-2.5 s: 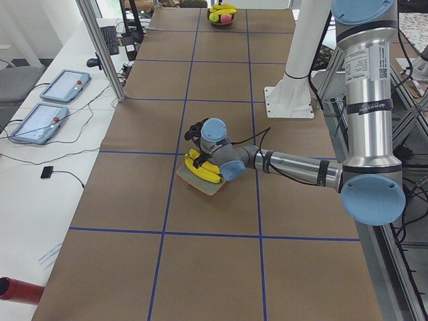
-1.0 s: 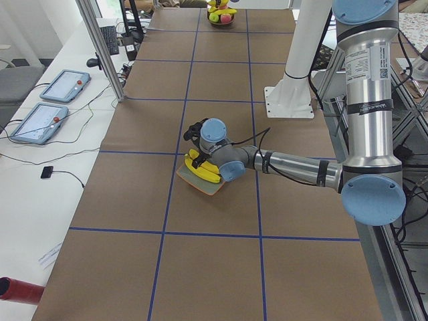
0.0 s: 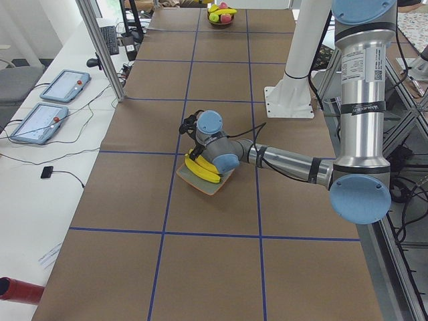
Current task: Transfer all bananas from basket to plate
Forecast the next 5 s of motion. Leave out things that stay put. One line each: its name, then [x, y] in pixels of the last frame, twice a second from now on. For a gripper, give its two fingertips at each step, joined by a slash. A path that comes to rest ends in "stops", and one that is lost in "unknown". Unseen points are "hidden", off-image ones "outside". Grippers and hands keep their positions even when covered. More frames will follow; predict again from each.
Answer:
curved yellow banana: hidden [188, 9] [183, 28] [189, 39] [199, 49] [205, 56] hidden hidden [206, 65] [205, 81] [205, 110]
robot's left gripper: [196, 157]/[208, 143] [190, 138]/[199, 122] [190, 114]/[198, 98] [192, 85]/[197, 69] [194, 71]/[199, 54] [198, 68]/[203, 51] [204, 67]/[209, 50] [207, 61]/[209, 53] [208, 64]/[210, 56] [210, 86]/[212, 78] [212, 116]/[214, 109]
robot's right gripper: [201, 5]/[201, 2] [185, 13]/[186, 12] [177, 32]/[178, 31] [178, 44]/[180, 45] [184, 51]/[188, 53] [192, 54]/[195, 56] [192, 54]/[196, 57] [192, 53]/[196, 56] [186, 42]/[192, 49] [181, 36]/[187, 39] [180, 32]/[184, 32]

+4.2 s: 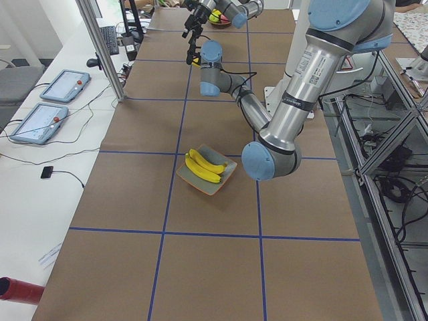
curved yellow banana: [206, 65] [205, 95] [206, 120] [208, 141] [209, 155] [209, 157] stops
robot's left gripper: [208, 73]/[210, 65] [211, 98]/[213, 91] [213, 135]/[216, 127] [214, 154]/[218, 146] [213, 163]/[217, 156] [208, 164]/[217, 149] [203, 160]/[213, 144] [199, 156]/[209, 141] [199, 155]/[208, 139] stops
robot's right gripper: [183, 38]/[189, 44] [181, 34]/[185, 36] [180, 29]/[183, 28] [179, 27]/[181, 24] [178, 27]/[181, 25] [178, 27]/[180, 25] [179, 27]/[181, 25] [189, 18]/[189, 15] [205, 11]/[203, 6] [222, 8]/[220, 2] [234, 11]/[231, 5]

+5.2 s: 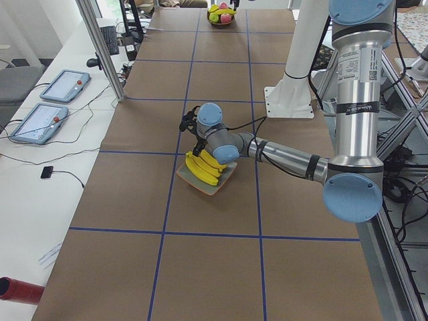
long yellow banana: [225, 12] [225, 12] [225, 12] [224, 12] [222, 11] [216, 9] [203, 4] [190, 2] [173, 12] [168, 26] [166, 39]
robot's left gripper: [198, 153]/[208, 137] [198, 153]/[208, 137] [198, 153]/[208, 137] [198, 153]/[208, 137] [198, 153]/[208, 137] [198, 153]/[208, 137] [198, 153]/[208, 138] [197, 151]/[207, 136] [193, 139]/[202, 124] [186, 118]/[194, 102] [186, 97]/[190, 80]
robot's right gripper: [235, 13]/[232, 6] [235, 15]/[231, 8] [236, 16]/[231, 9] [236, 17]/[232, 12] [234, 16]/[232, 13] [230, 14]/[228, 10] [222, 8]/[220, 5] [202, 6]/[200, 2] [185, 18]/[182, 14] [177, 34]/[174, 31] [181, 48]/[177, 45]

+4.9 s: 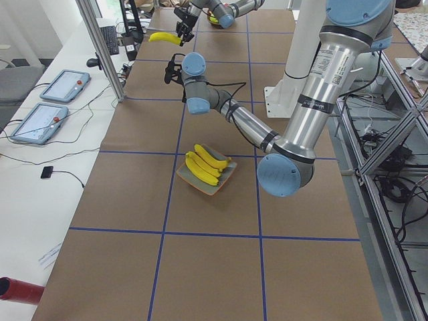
long yellow banana: [166, 38] [168, 45] hidden hidden hidden hidden [191, 68] [194, 66] [192, 67] [190, 69] [189, 72]
robot's left gripper: [186, 100]/[191, 82] [186, 93]/[189, 74] [187, 92]/[189, 73] [186, 83]/[184, 64] [182, 80]/[178, 61] [183, 77]/[178, 60] [186, 76]/[180, 58] [188, 76]/[183, 59] [188, 72]/[185, 61] [188, 71]/[186, 64] [187, 74]/[186, 67]
robot's right gripper: [180, 46]/[177, 42] [184, 55]/[180, 51] [187, 58]/[183, 54] [190, 62]/[185, 58] [198, 69]/[193, 65] [202, 72]/[197, 68] [203, 73]/[197, 68] [203, 72]/[197, 67] [202, 72]/[197, 67] [204, 70]/[197, 62] [205, 63]/[192, 51]

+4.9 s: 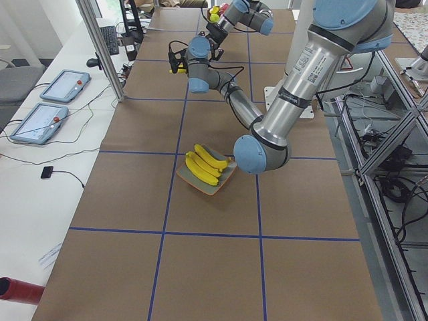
long yellow banana: [189, 70] [192, 80] [197, 101] [203, 127] [200, 156] [199, 172] [199, 178] [199, 179] [200, 179] hidden hidden
robot's left gripper: [187, 73]/[186, 66] [190, 84]/[189, 77] [196, 101]/[196, 93] [204, 129]/[202, 122] [201, 147]/[197, 141] [199, 168]/[194, 161] [199, 171]/[194, 163] [198, 170]/[190, 152] [184, 182]/[184, 160] [170, 219]/[179, 197] [177, 246]/[187, 223]
robot's right gripper: [206, 64]/[194, 52] [191, 51]/[180, 41] [181, 39]/[172, 31] [178, 24]/[172, 17] [176, 11]/[172, 5] [176, 7]/[171, 1] [176, 7]/[171, 1] [177, 6]/[172, 1] [187, 6]/[183, 1] [196, 7]/[193, 1] [197, 7]/[194, 1]

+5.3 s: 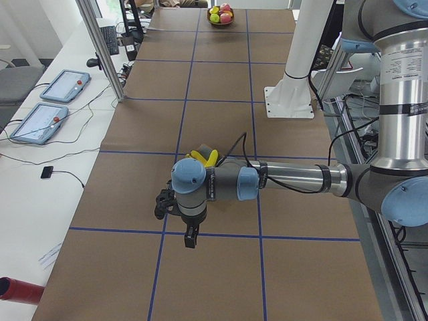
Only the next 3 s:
robot's left gripper: [193, 243]/[199, 218] [200, 233]/[204, 207] [199, 227]/[204, 202] [201, 226]/[205, 201] [201, 226]/[205, 201] [201, 225]/[206, 200] [206, 227]/[210, 202]
robot's right gripper: [197, 7]/[195, 1] [199, 8]/[197, 2] [203, 7]/[201, 1] [211, 7]/[210, 1] stops

